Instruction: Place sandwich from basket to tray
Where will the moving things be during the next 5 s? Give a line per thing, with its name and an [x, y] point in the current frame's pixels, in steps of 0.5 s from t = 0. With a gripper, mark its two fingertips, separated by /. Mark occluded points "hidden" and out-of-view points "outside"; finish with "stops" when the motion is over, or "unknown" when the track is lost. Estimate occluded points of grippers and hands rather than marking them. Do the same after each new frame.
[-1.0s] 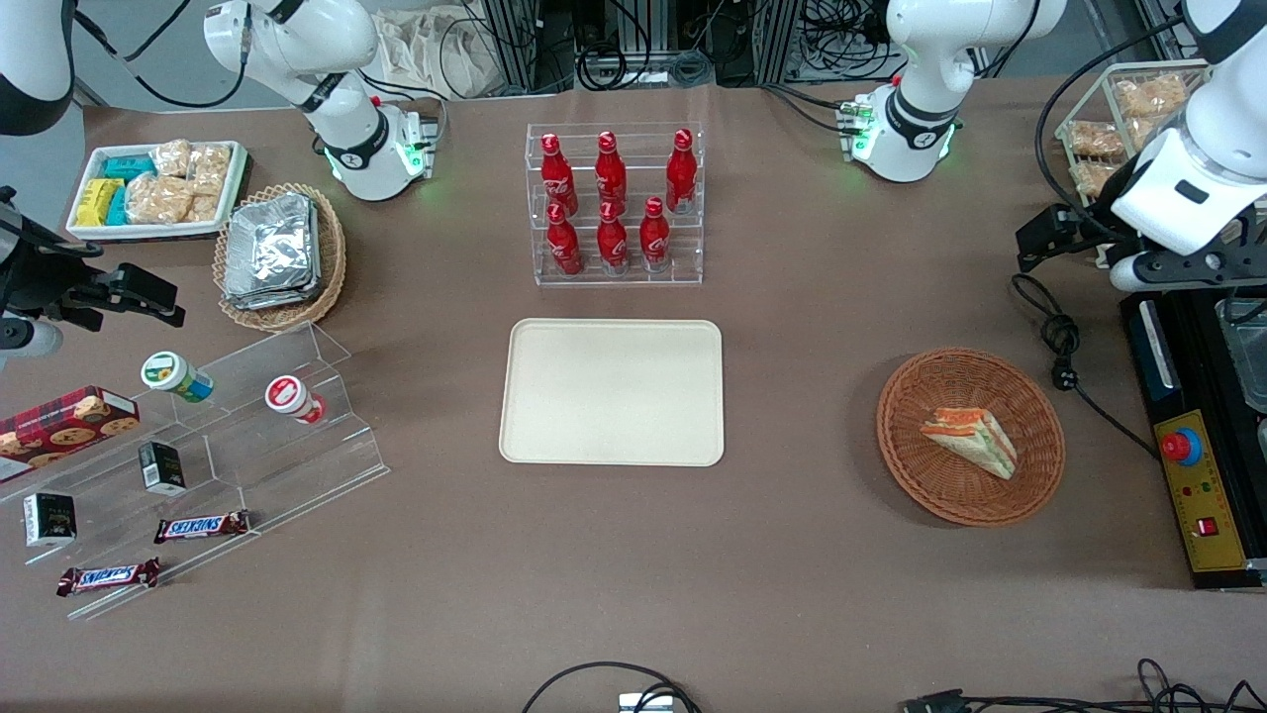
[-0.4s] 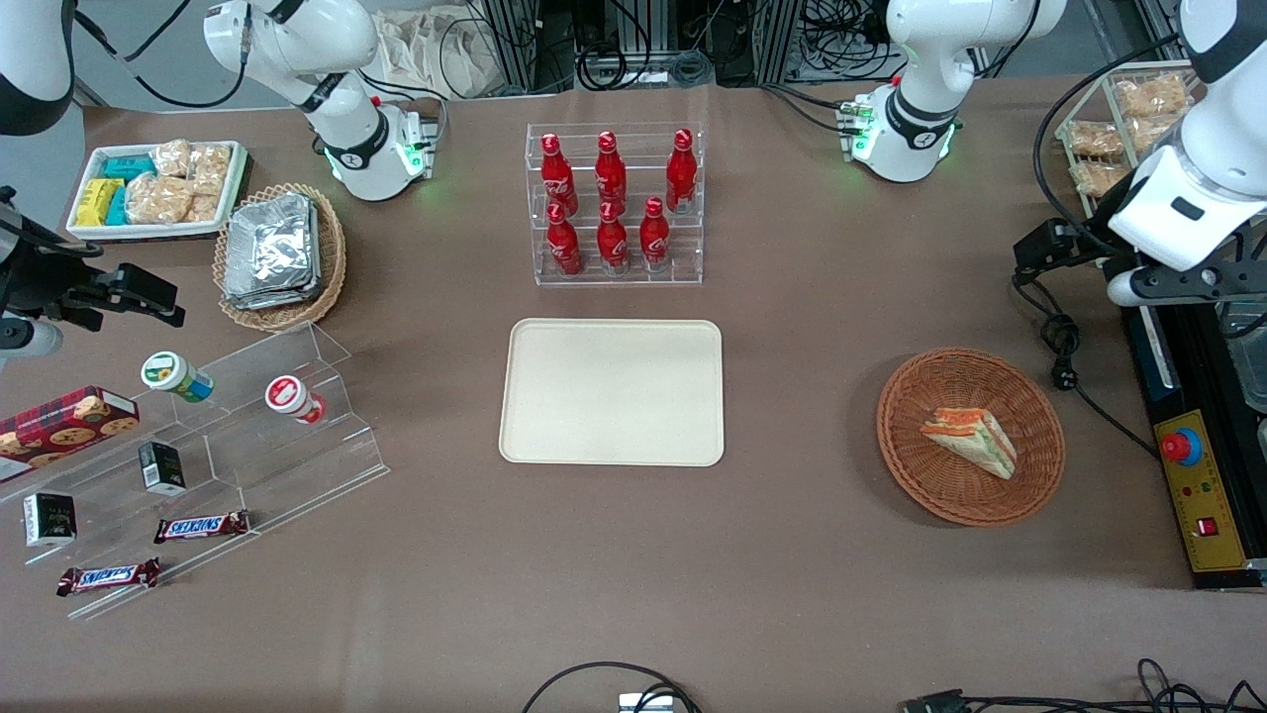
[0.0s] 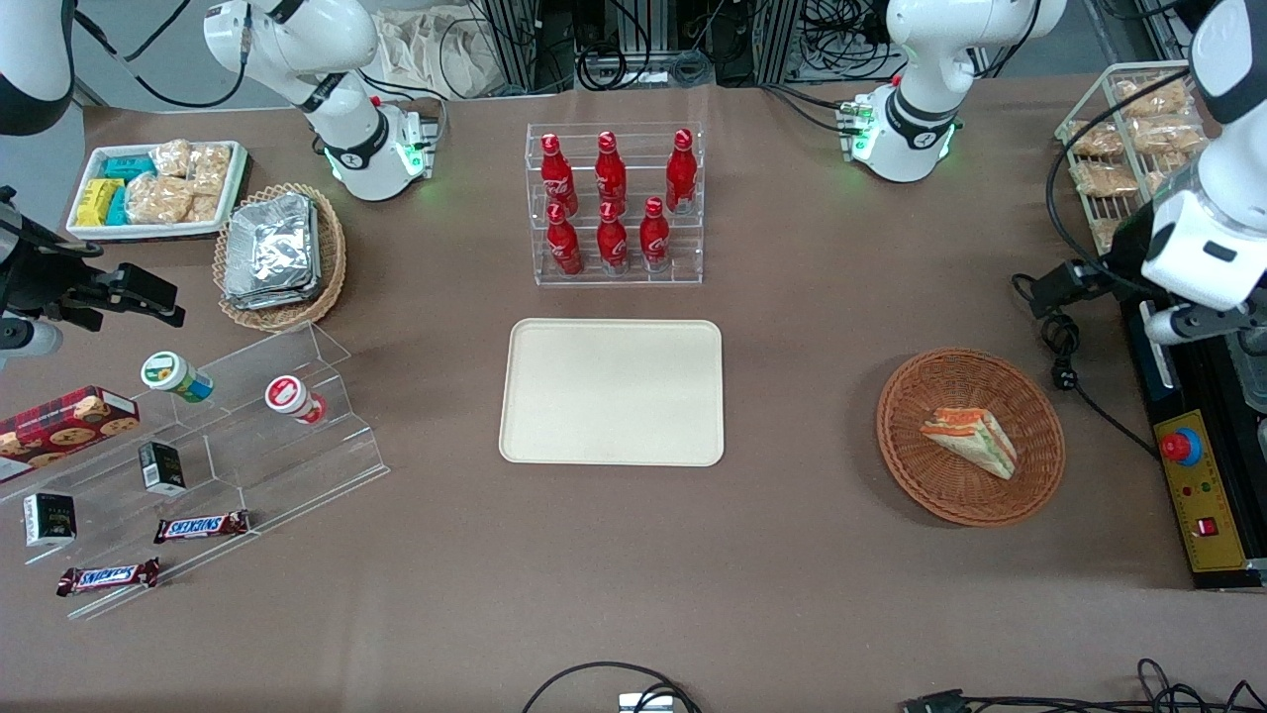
triangular wrapped sandwich: [972, 438] [972, 438] [972, 438] [972, 438] [972, 438] [972, 438] [972, 438] [997, 425] hidden hidden hidden
gripper: [1037, 310]/[1111, 293] [1052, 364]/[1110, 333] [1032, 403]/[1075, 362] [1008, 438]/[1031, 390] [984, 446]/[1006, 399] [960, 448]/[983, 404] [963, 438]/[972, 419] [991, 421]/[998, 408] [920, 366]/[932, 360] [770, 334]/[782, 333] [699, 375]/[708, 375]

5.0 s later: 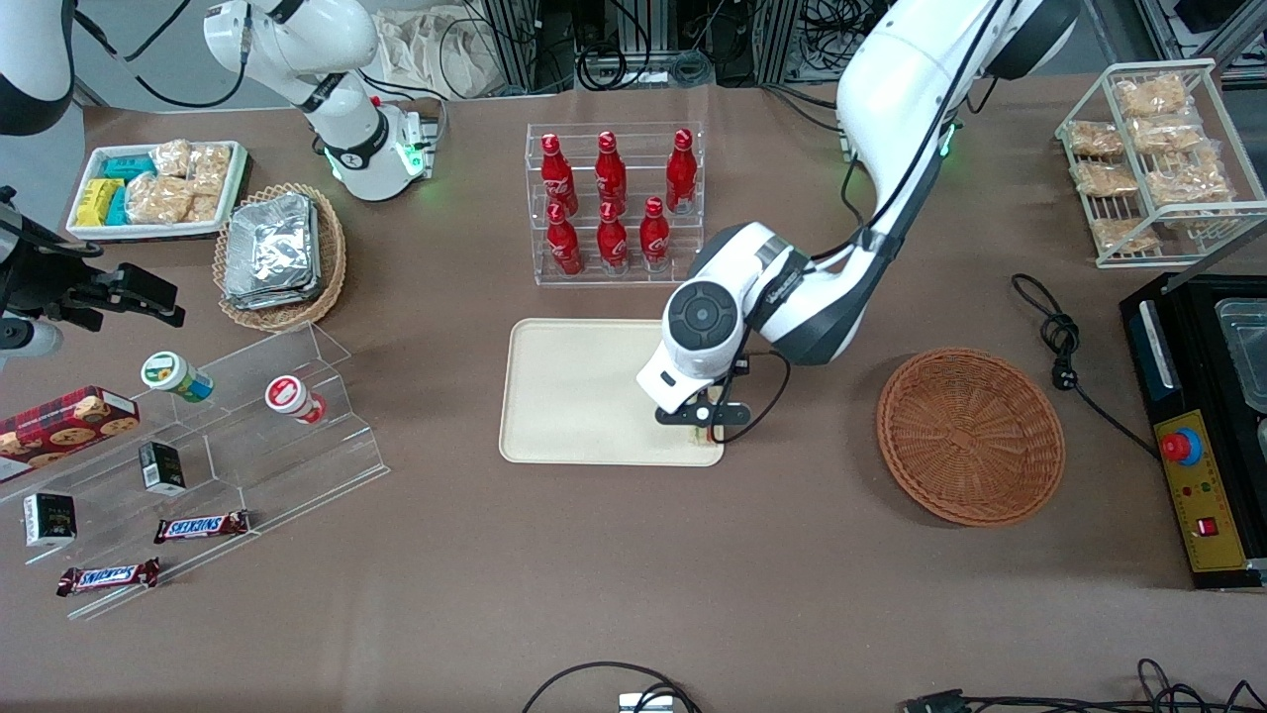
gripper: [699, 375]/[708, 375] [695, 388]/[704, 388] [682, 389]/[708, 390] [662, 393]/[720, 389] [782, 393]/[849, 380] [951, 363]/[1026, 357] [1001, 326]/[1078, 320] [993, 325]/[1070, 319] [841, 351]/[911, 345] [687, 383]/[748, 378] [666, 397]/[720, 389]

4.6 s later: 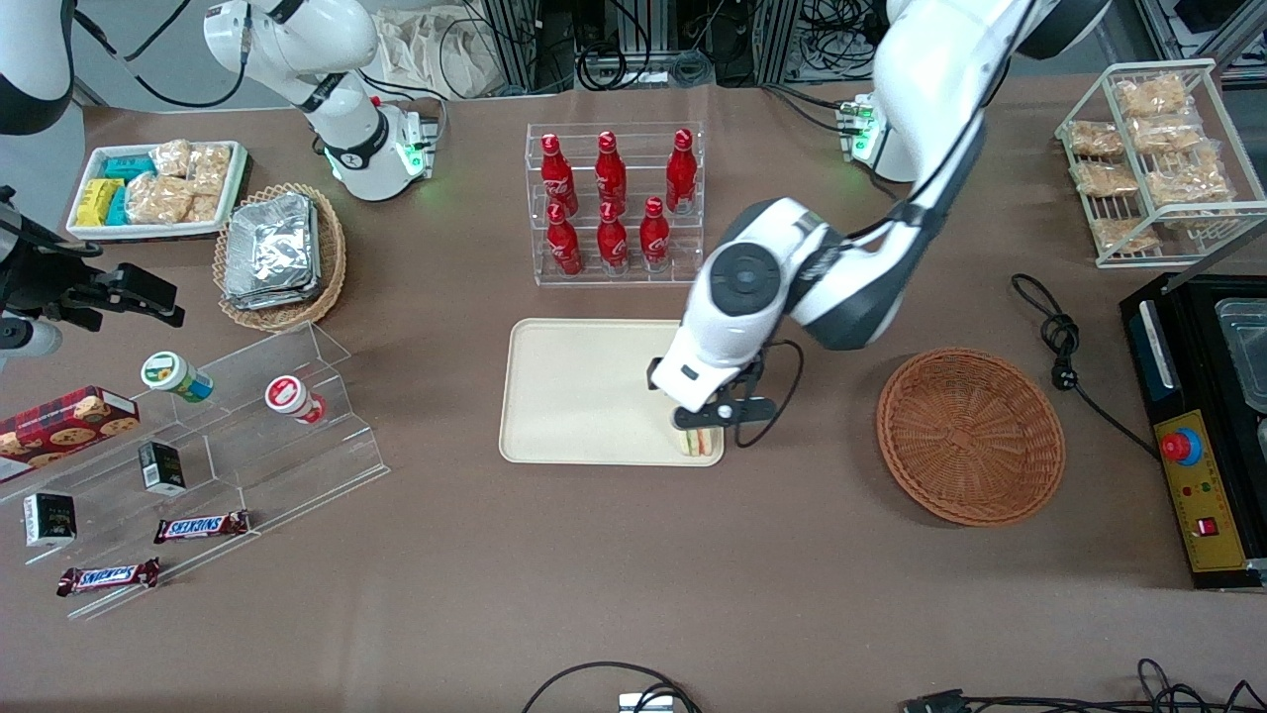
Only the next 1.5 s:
gripper: [669, 390]/[729, 383] [667, 399]/[720, 391] [667, 410]/[721, 402] [760, 405]/[826, 394]

